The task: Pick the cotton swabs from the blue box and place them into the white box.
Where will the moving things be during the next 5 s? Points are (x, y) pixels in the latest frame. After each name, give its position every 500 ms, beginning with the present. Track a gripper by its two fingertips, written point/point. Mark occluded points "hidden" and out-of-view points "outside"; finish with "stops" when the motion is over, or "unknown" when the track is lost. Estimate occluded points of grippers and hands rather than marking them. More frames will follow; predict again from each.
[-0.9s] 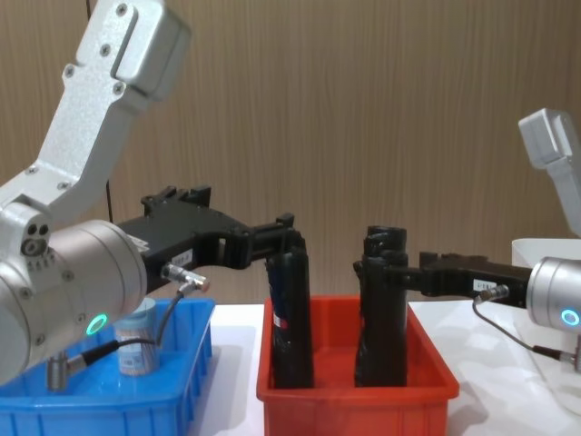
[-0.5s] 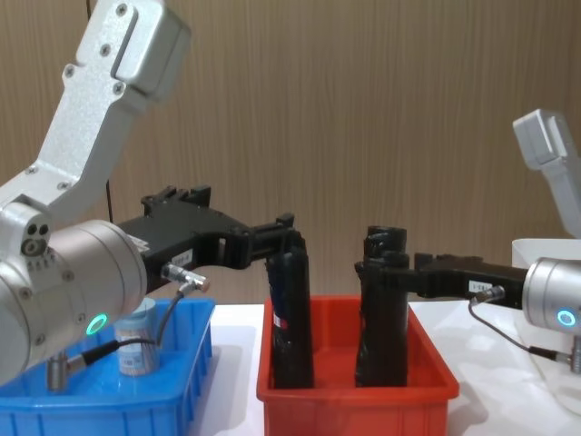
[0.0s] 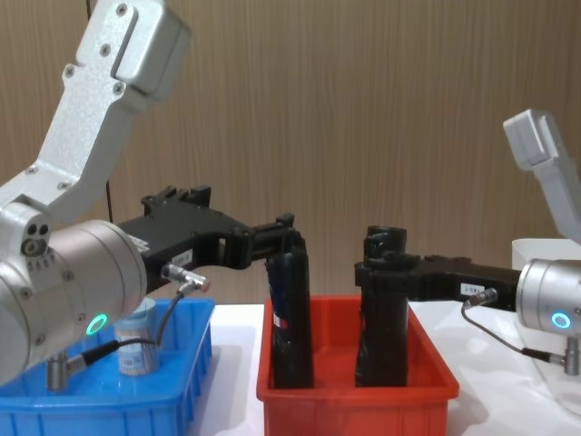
black garbage bag roll: (382, 324) (379, 322) (375, 321) (389, 275) (410, 222) (463, 171) (533, 152) hidden hidden hidden hidden
right gripper: (356, 277)/(375, 263) (355, 272)/(369, 262) (354, 268)/(364, 260) (369, 217)/(379, 211) (395, 160)/(405, 156) (451, 109)/(461, 106) (520, 92)/(530, 89) outside outside outside outside

